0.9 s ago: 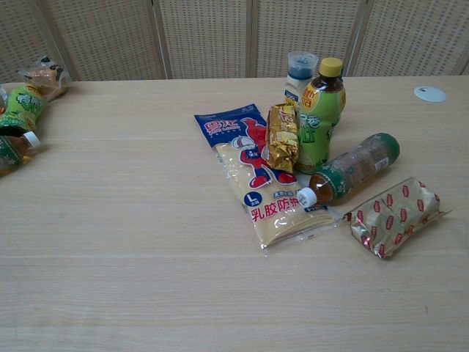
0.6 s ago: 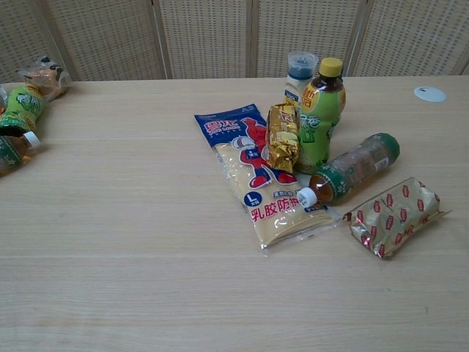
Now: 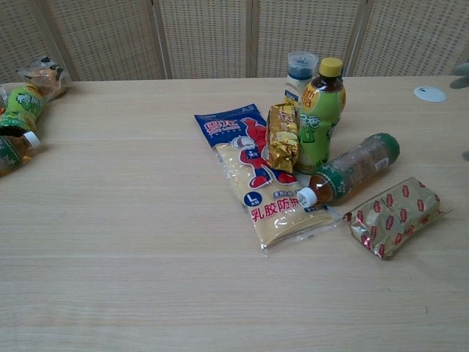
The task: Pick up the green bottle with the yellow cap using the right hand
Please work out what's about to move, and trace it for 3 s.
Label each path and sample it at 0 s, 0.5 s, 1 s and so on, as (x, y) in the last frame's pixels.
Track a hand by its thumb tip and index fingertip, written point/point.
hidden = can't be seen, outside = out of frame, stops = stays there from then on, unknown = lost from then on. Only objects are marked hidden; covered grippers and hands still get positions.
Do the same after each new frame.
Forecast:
green bottle with yellow cap: (320, 117) (320, 117) (320, 117) (319, 117) (319, 117) (320, 83) (313, 22)
right robot hand: (463, 155)/(453, 71) (377, 132)/(377, 73) (329, 126)/(338, 77) (315, 104)/(326, 67) (314, 106)/(325, 74) (315, 71)/(331, 34) outside

